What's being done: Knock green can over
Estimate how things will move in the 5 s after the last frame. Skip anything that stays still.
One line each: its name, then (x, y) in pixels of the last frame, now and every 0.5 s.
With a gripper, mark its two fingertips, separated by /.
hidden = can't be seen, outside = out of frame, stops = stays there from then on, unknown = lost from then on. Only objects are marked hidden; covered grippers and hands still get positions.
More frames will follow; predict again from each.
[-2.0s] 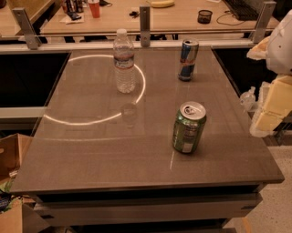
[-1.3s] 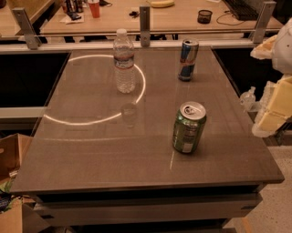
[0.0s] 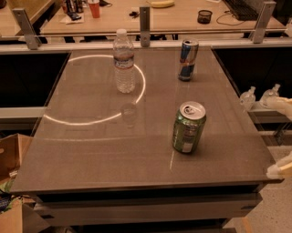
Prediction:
green soda can: (189, 128) (189, 128) (189, 128) (189, 128) (189, 128) (189, 128) (189, 128) (188, 127) (188, 127) (186, 121) (182, 106)
robot gripper: (267, 101)/(269, 173) (260, 101)/(266, 174) (257, 103)/(261, 176) (250, 107)/(250, 180) (233, 113)/(230, 183) (216, 115)/(210, 184) (197, 111)/(189, 178) (188, 111)/(179, 166) (179, 111)/(169, 154) (171, 106)/(162, 140) (166, 94)/(159, 125)

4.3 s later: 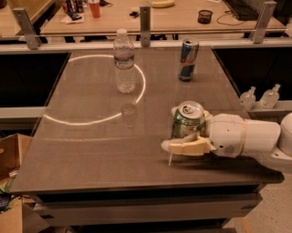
green soda can: (187, 127) (184, 111) (180, 95) (178, 79) (176, 61) (176, 66) (177, 81) (179, 101) (182, 114) (176, 120) (171, 125)
robot gripper: (173, 111)/(163, 146) (168, 98)/(160, 130) (163, 85)/(157, 114) (159, 70)/(155, 98) (153, 53)/(152, 85) (150, 59)/(160, 94) (151, 76)/(170, 107) (153, 97)/(181, 123) (157, 112)/(191, 133) (154, 118)/(187, 136) (151, 124)/(183, 139)

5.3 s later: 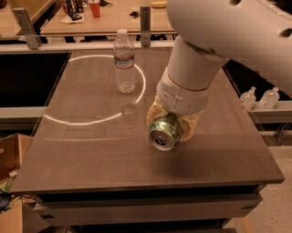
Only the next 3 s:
green soda can: (167, 129) (169, 138) (171, 147) (172, 149) (173, 150) (174, 150) (177, 150)
robot gripper: (149, 127)/(181, 141) (151, 132)/(184, 146) (153, 137)/(187, 152) (154, 139)/(188, 154) (154, 139)/(188, 155) (149, 136)/(194, 157) (135, 127)/(213, 162)

